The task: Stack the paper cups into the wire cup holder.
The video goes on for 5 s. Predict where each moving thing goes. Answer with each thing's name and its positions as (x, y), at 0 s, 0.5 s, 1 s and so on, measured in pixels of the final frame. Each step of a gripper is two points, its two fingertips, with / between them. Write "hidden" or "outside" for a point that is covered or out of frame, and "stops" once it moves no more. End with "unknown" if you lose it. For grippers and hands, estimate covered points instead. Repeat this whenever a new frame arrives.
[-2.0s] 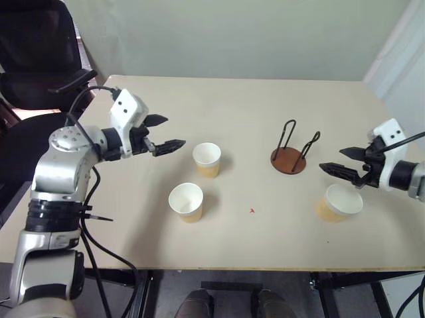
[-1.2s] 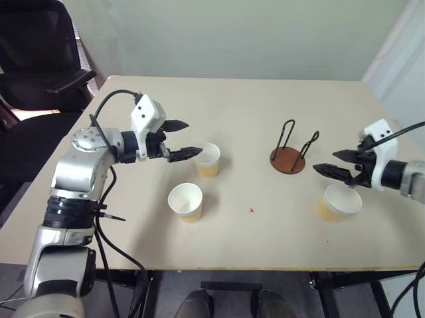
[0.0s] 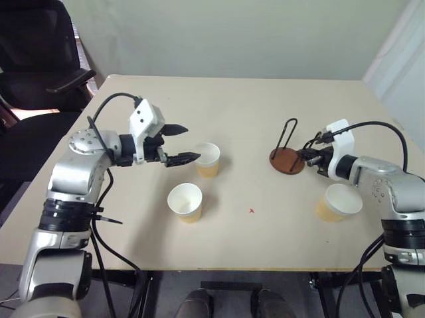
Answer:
wire cup holder with wooden base: (292, 149) (282, 162) (271, 181) (260, 199) stops
yellow and white paper cup: (186, 203) (186, 203) (186, 203) (186, 203) (186, 203) (186, 203) (186, 203) (191, 191) (235, 149) (260, 168) (265, 186)
left gripper: (188, 130)/(201, 155) (192, 140)/(199, 167) (193, 150)/(195, 180) (194, 161)/(191, 194) (189, 173)/(182, 206) (184, 188)/(171, 220) (183, 203)/(173, 220) (184, 200)/(185, 205) (225, 157)/(228, 163) (255, 166)/(253, 176) (277, 150)/(259, 179)
right gripper: (300, 151)/(297, 154) (291, 164)/(288, 169) (282, 183)/(279, 189) (274, 201)/(271, 209) (286, 187)/(280, 204) (299, 172)/(293, 193) (306, 164)/(300, 187) (309, 172)/(303, 195) (324, 183)/(318, 205) (333, 188)/(325, 210) (338, 195)/(329, 219)

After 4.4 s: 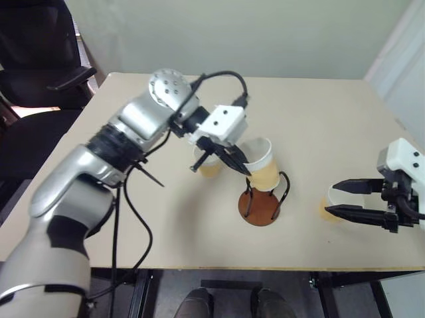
yellow and white paper cup: (260, 164) (264, 183) (266, 193) stops
yellow and white paper cup: (339, 203) (339, 203) (339, 203) (339, 203) (343, 189) (328, 140) (277, 162) (272, 172) (267, 183) (264, 189) (264, 189)
left gripper: (250, 170)/(252, 175) (272, 153)/(258, 179) (272, 137)/(252, 175) (237, 145)/(226, 181) (216, 141)/(211, 177) (197, 139)/(195, 173) (197, 139)/(195, 172) (195, 138)/(192, 170) (193, 136)/(188, 167) (198, 141)/(189, 171) (208, 156)/(200, 174)
right gripper: (332, 187)/(324, 208) (337, 193)/(328, 218) (343, 194)/(333, 225) (341, 200)/(334, 225) (341, 197)/(337, 202) (331, 152)/(324, 159) (285, 167)/(281, 177) (288, 154)/(283, 172) (292, 141)/(284, 167) (293, 134)/(285, 166) (294, 137)/(286, 168)

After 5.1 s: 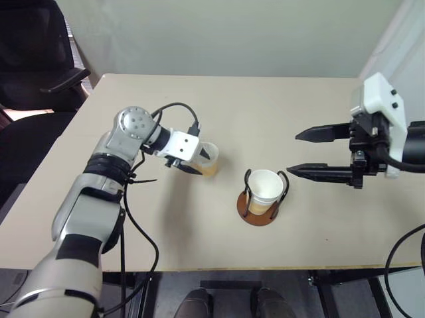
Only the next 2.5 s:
yellow and white paper cup: (206, 160) (207, 160) (228, 142) (251, 140) (264, 164) (273, 187)
left gripper: (210, 158)/(203, 174) (204, 166)/(204, 170) (223, 145)/(224, 151) (244, 140)/(244, 147) (257, 160)/(253, 168) (270, 172)/(256, 187)
right gripper: (295, 138)/(286, 169) (300, 138)/(291, 170) (320, 147)/(313, 180) (340, 152)/(333, 186) (345, 158)/(337, 192) (350, 160)/(341, 196)

